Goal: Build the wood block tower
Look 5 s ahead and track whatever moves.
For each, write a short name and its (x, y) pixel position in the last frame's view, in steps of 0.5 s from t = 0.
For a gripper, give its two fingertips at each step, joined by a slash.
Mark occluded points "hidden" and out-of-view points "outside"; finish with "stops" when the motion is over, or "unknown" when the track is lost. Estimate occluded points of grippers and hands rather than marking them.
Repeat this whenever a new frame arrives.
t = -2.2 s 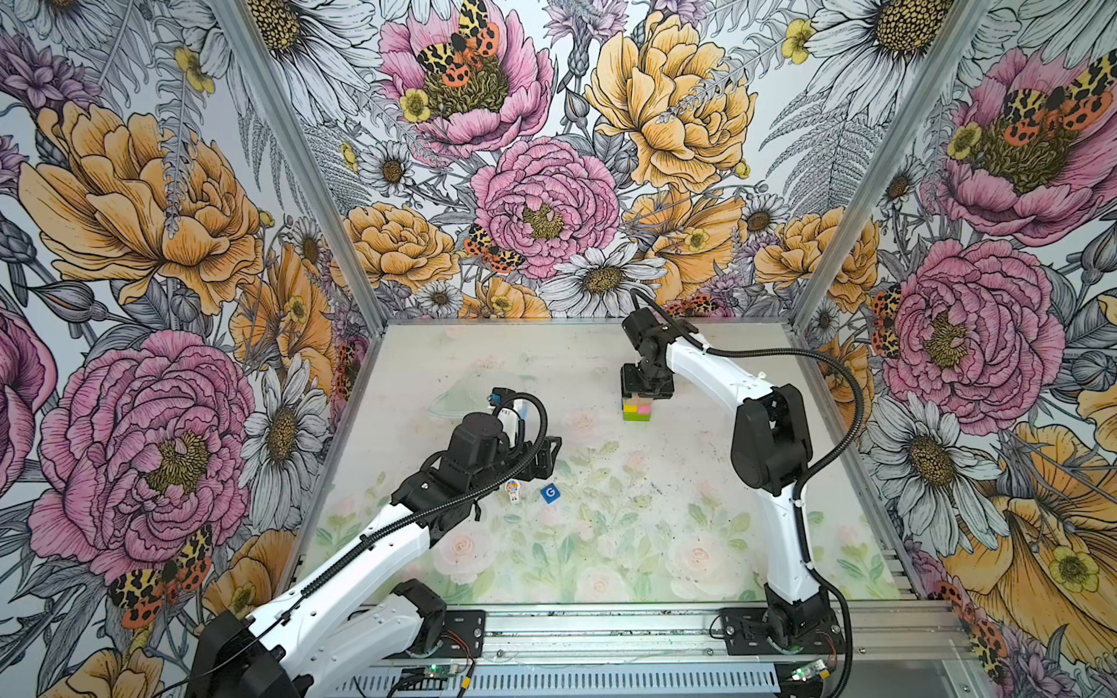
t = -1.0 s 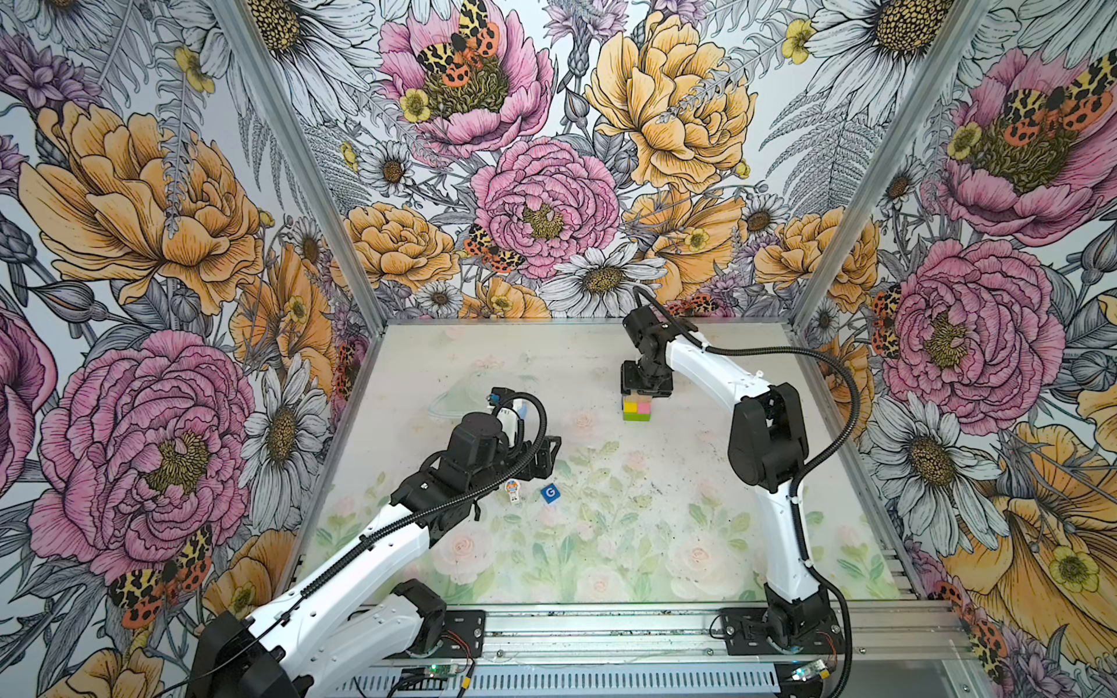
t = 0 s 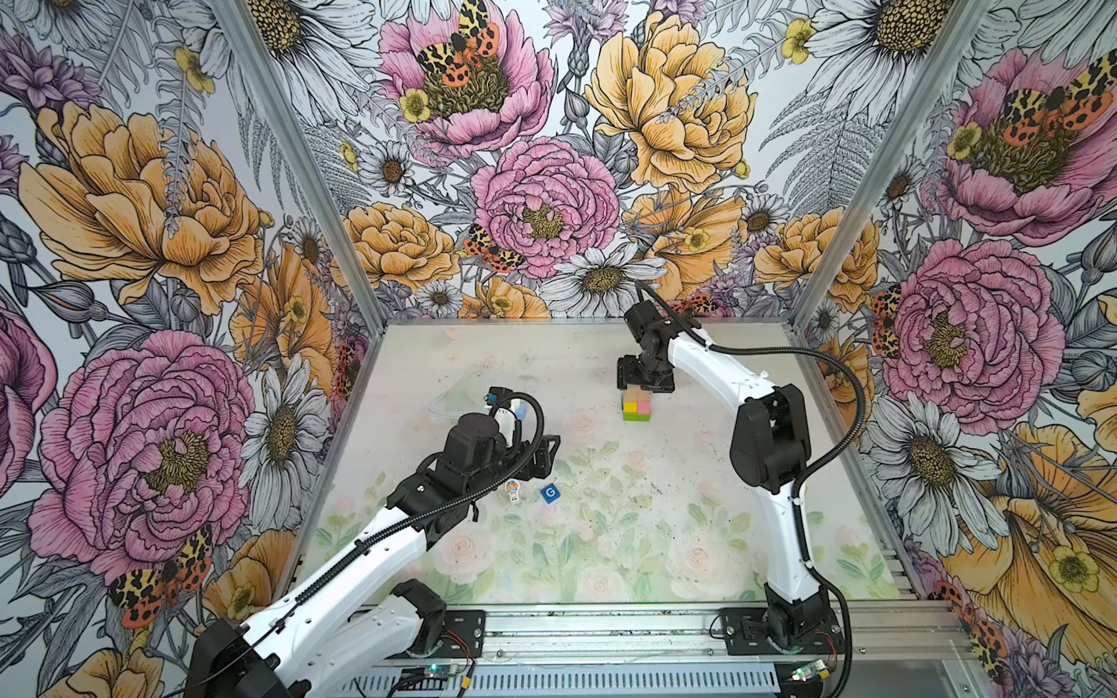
left gripper: (539, 438)/(558, 440) (528, 461)/(551, 461) (532, 490)/(557, 489) (537, 493)/(559, 495) (502, 434)/(526, 436) (511, 410)/(536, 410) (509, 410)/(533, 410) (506, 410)/(531, 410) (509, 410)/(529, 410) (513, 411)/(532, 412) (528, 400)/(547, 402)
right gripper: (620, 387)/(651, 387) (631, 393)/(644, 412) (653, 415)/(658, 445) (661, 431)/(665, 461) (658, 430)/(664, 460) (665, 422)/(669, 452) (670, 419)/(673, 450) (674, 417)/(677, 448) (675, 419)/(679, 450) (679, 420)/(682, 451) (690, 429)/(692, 460)

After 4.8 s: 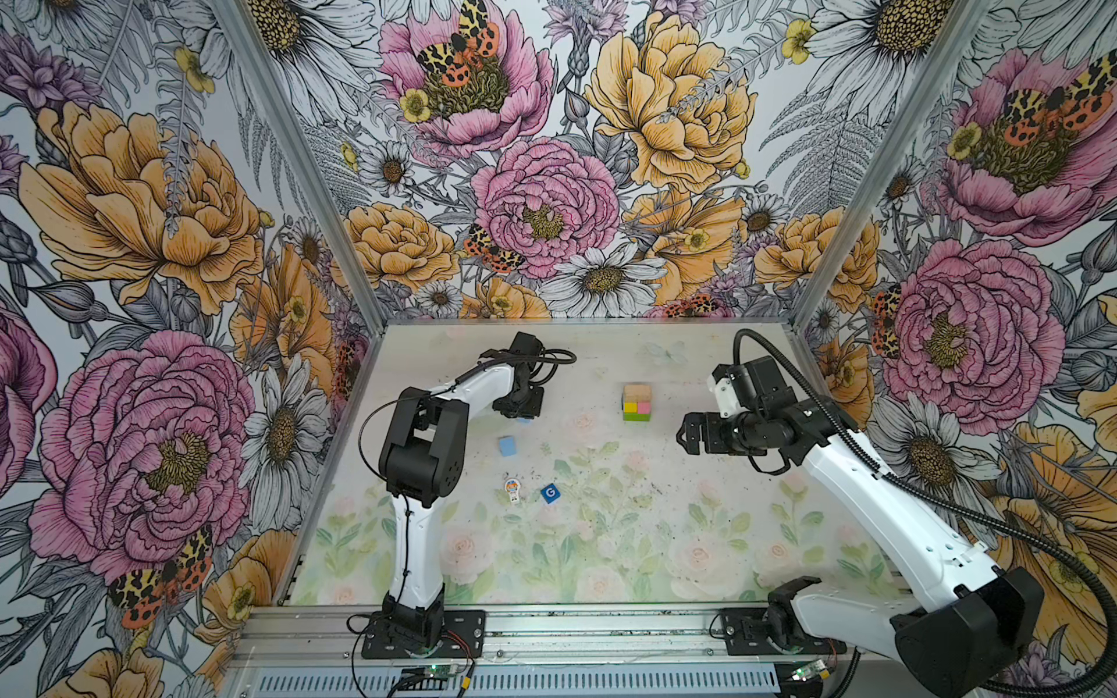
light blue cube: (524, 412) (552, 387) hidden hidden hidden hidden hidden hidden hidden hidden hidden
left gripper: (515, 412)/(534, 414) (543, 387)/(562, 389) (609, 377)/(628, 379) (636, 389)/(655, 391) stops
right gripper: (681, 421)/(684, 452) (700, 438)/(702, 469) (714, 438)/(714, 471) stops

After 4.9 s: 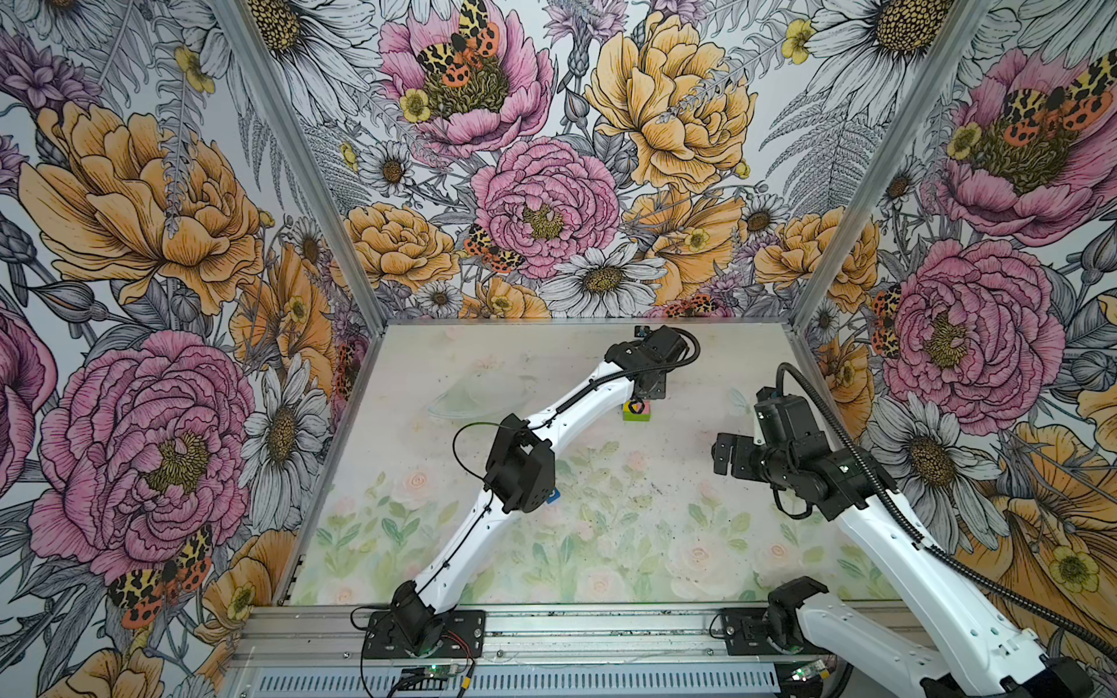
left gripper: (635, 389)/(654, 391) (634, 387)/(660, 389) (634, 387)/(660, 389) (634, 385)/(660, 387) (635, 383)/(661, 385) (617, 392)/(642, 394) (560, 420)/(585, 424) (508, 483)/(531, 486) (477, 502)/(499, 505) (470, 506)/(492, 509) (468, 506)/(490, 510)
right gripper: (717, 438)/(717, 471) (717, 438)/(717, 471) (717, 438)/(717, 471) (718, 439)/(718, 472) (719, 439)/(719, 472) (711, 437)/(712, 470) (688, 430)/(691, 461) (629, 419)/(634, 449) (561, 406)/(568, 434) (508, 428)/(518, 451) (497, 437)/(510, 457)

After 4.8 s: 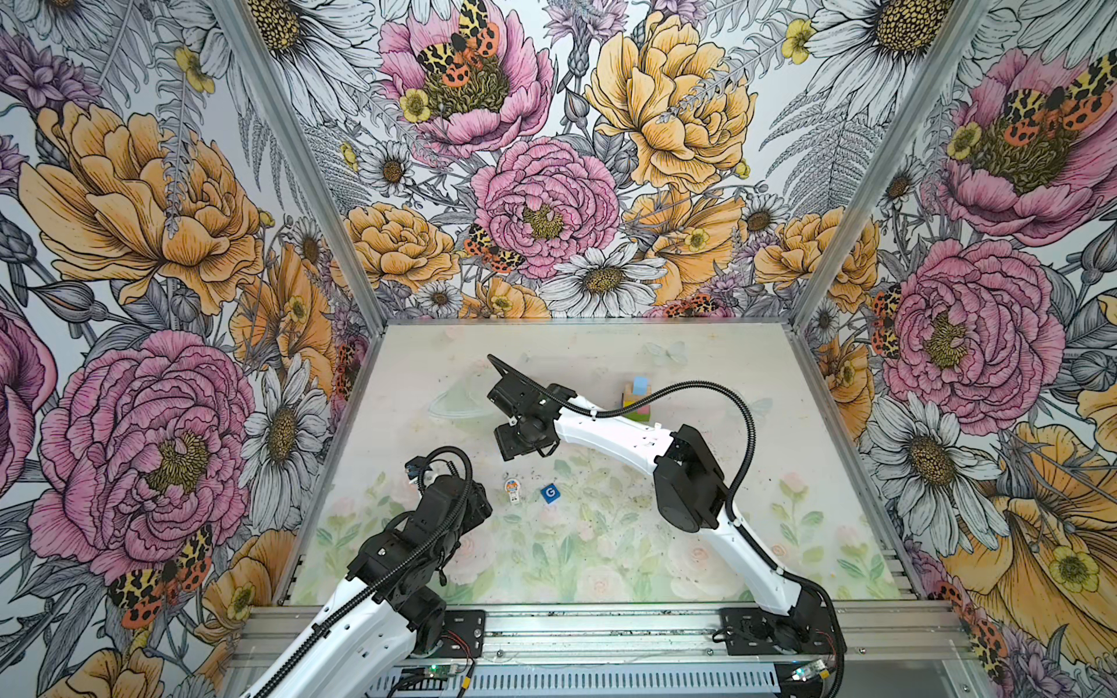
left gripper: (468, 506)/(490, 510) (468, 506)/(490, 510) (468, 506)/(490, 510) (468, 506)/(490, 510) (471, 503)/(494, 506) (484, 473)/(507, 477) (531, 450)/(554, 452) (559, 432)/(582, 434) (557, 424)/(580, 426) stops
right gripper: (497, 436)/(510, 457) (496, 437)/(511, 456) (497, 440)/(511, 454) (499, 440)/(511, 454) (502, 430)/(515, 446) (548, 382)/(559, 398) (600, 374)/(615, 386) (631, 370)/(649, 378) stops

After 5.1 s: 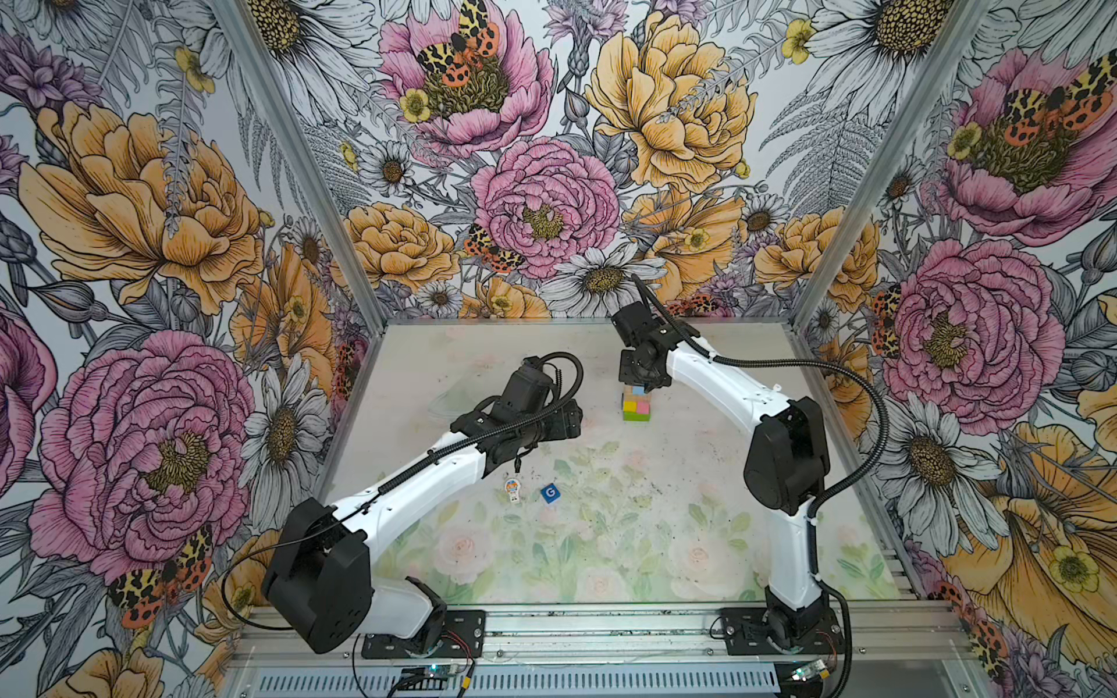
left gripper: (558, 422)/(581, 424) (557, 421)/(580, 423) (557, 421)/(579, 422) (557, 421)/(579, 422) (557, 421)/(579, 422) (557, 421)/(579, 422) (550, 419)/(572, 421) (531, 452)/(552, 452) (517, 493)/(538, 495) (510, 508)/(531, 510) (505, 516)/(526, 517)
right gripper: (627, 373)/(644, 380) (627, 373)/(644, 380) (627, 373)/(645, 380) (628, 372)/(647, 379) (628, 372)/(648, 379) (625, 372)/(649, 380) (632, 354)/(654, 365) (649, 372)/(649, 401) (629, 444)/(635, 474) (605, 466)/(612, 494) (566, 474)/(576, 502)

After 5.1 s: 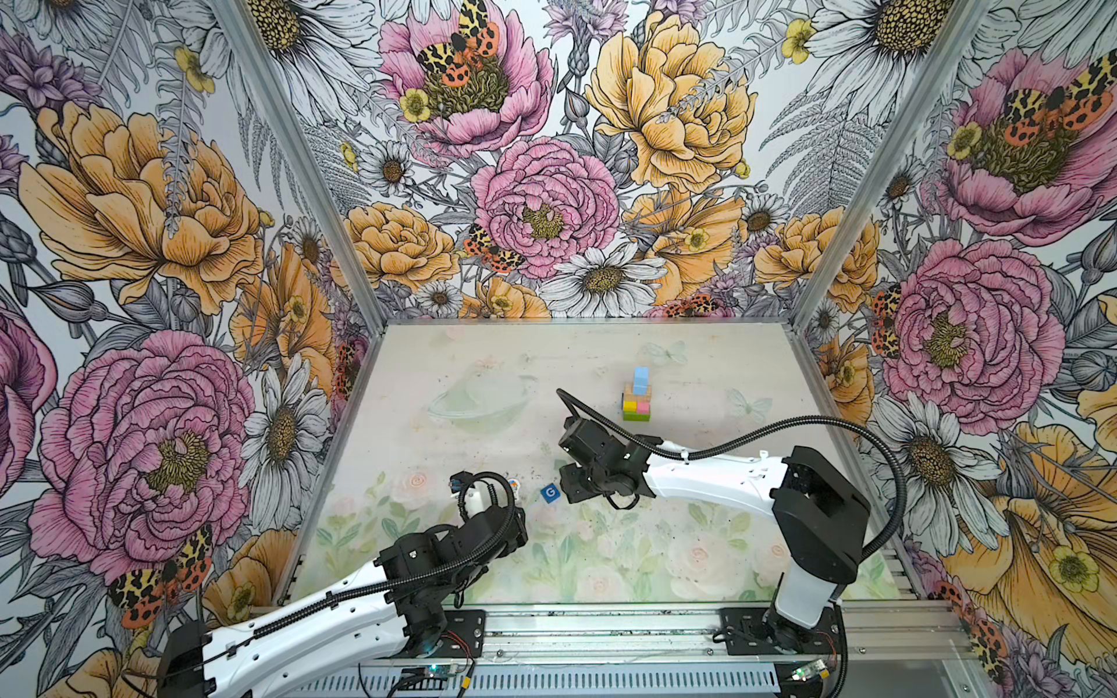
left gripper: (504, 517)/(525, 518) (503, 517)/(524, 518) (502, 517)/(523, 518) (501, 517)/(522, 518) (501, 517)/(522, 518) (501, 517)/(522, 518) (501, 515)/(522, 517) (501, 507)/(522, 508) (502, 492)/(522, 492) (533, 461)/(554, 461) (554, 436)/(576, 437)
right gripper: (560, 475)/(571, 503) (550, 478)/(561, 504) (541, 482)/(553, 506) (538, 482)/(550, 508) (538, 482)/(550, 508) (539, 484)/(551, 505) (541, 485)/(554, 504) (548, 478)/(560, 497) (558, 463)/(569, 483) (583, 422)/(592, 441) (616, 369)/(623, 386)

